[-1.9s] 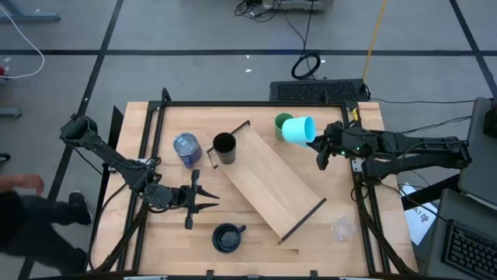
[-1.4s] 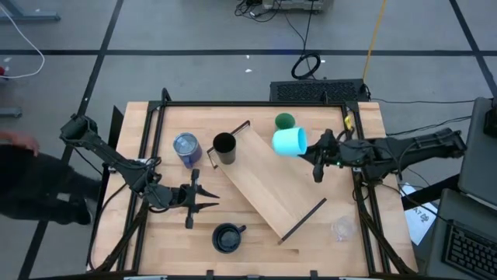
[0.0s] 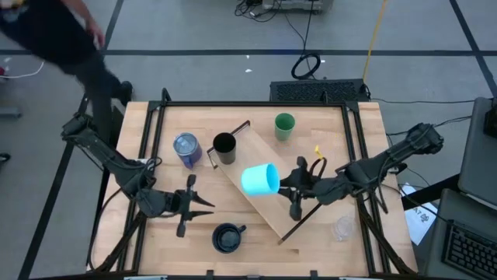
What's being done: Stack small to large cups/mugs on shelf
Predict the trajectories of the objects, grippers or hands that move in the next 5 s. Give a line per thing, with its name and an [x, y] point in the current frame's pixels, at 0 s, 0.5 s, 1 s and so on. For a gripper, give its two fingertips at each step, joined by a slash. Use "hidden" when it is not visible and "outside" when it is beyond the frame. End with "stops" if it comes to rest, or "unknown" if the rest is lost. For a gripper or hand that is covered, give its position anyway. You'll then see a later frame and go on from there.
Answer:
cyan mug: [260, 180] [258, 191] [257, 186] [255, 180] [252, 176] [249, 178] [247, 179] [247, 174] stops
robot's left gripper: [215, 207]/[214, 213] [206, 215]/[205, 221] [203, 210]/[202, 216] [208, 201]/[207, 207] [209, 194]/[209, 200] [219, 191]/[219, 197] stops
robot's right gripper: [271, 188]/[272, 185] [269, 200]/[270, 197] [267, 194]/[268, 192] [270, 182]/[270, 180] [266, 183]/[266, 180] [263, 184]/[263, 181] [263, 180]/[263, 177] [261, 174]/[261, 171] [265, 177]/[265, 174] [264, 179]/[265, 172] [265, 182]/[266, 175]

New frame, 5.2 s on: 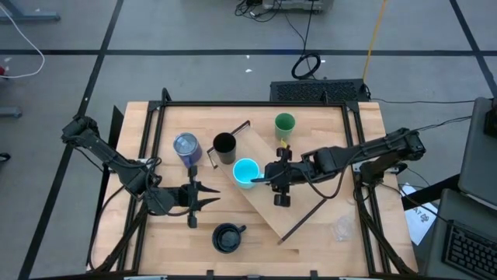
robot's left gripper: [220, 192]/[220, 198] [219, 193]/[219, 199] [217, 199]/[216, 205] stops
robot's right gripper: [266, 184]/[267, 177] [274, 189]/[274, 182] [286, 201]/[287, 194] [300, 223]/[302, 215] [320, 229]/[323, 223] [338, 232]/[342, 226] [344, 240]/[347, 233] [349, 240]/[350, 233] [346, 240]/[346, 233] [346, 238]/[346, 237] [345, 247]/[345, 247]

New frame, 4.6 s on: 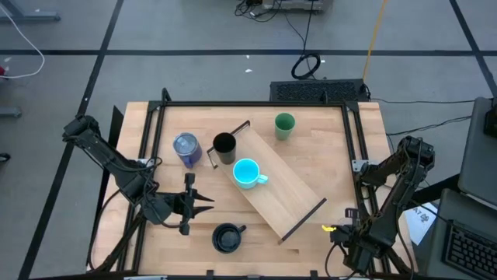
clear plastic cup: hidden hidden hidden [314, 239] [293, 213] [280, 191] [282, 195] hidden hidden [285, 208] [285, 208]
robot's right gripper: [346, 238]/[346, 238] [346, 249]/[346, 249] [342, 262]/[342, 262] [325, 257]/[325, 257] [299, 225]/[299, 225] [283, 199]/[283, 199] [286, 206]/[286, 206] [286, 215]/[286, 214] [282, 216]/[283, 211] [294, 208]/[295, 203] [305, 213]/[306, 210]

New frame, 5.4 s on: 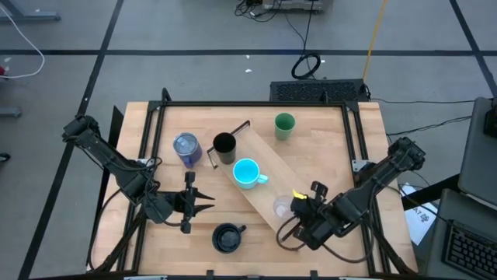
robot's left gripper: [215, 200]/[214, 205] [215, 200]/[214, 205] [214, 200]/[214, 206] [211, 200]/[211, 206] [212, 194]/[212, 199] [210, 189]/[210, 195] [212, 187]/[212, 192] [213, 185]/[213, 190] [212, 181]/[212, 186] stops
robot's right gripper: [296, 207]/[296, 207] [290, 205]/[290, 205] [299, 212]/[299, 212] [300, 206]/[300, 206] [303, 193]/[303, 193] [298, 177]/[298, 177] [303, 162]/[303, 162] [299, 149]/[299, 149] [299, 137]/[299, 137] [295, 126]/[295, 126] [283, 131]/[284, 127]

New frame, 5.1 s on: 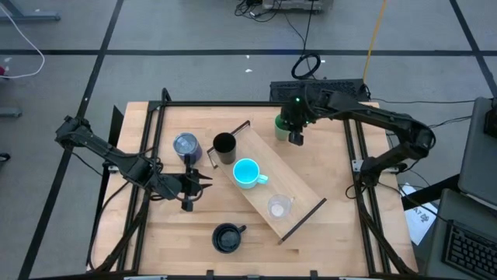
green cup: [284, 126] [284, 126] [285, 126] [285, 126] [285, 125] [282, 123] [276, 124] [272, 120] [269, 116] [269, 111] [269, 111]

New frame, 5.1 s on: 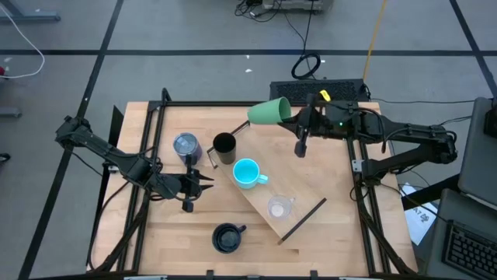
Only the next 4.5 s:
green cup: [269, 111] [269, 110] [269, 109] [269, 108] [267, 106] [269, 105] [265, 112] [259, 122] [255, 129] [254, 133]
robot's right gripper: [278, 122]/[278, 122] [277, 119]/[277, 119] [277, 119]/[278, 119] [278, 120]/[278, 120] [277, 119]/[277, 119] [277, 117]/[277, 117] [271, 118]/[271, 118] [266, 128]/[266, 128] [263, 136]/[263, 136] [260, 141]/[260, 141]

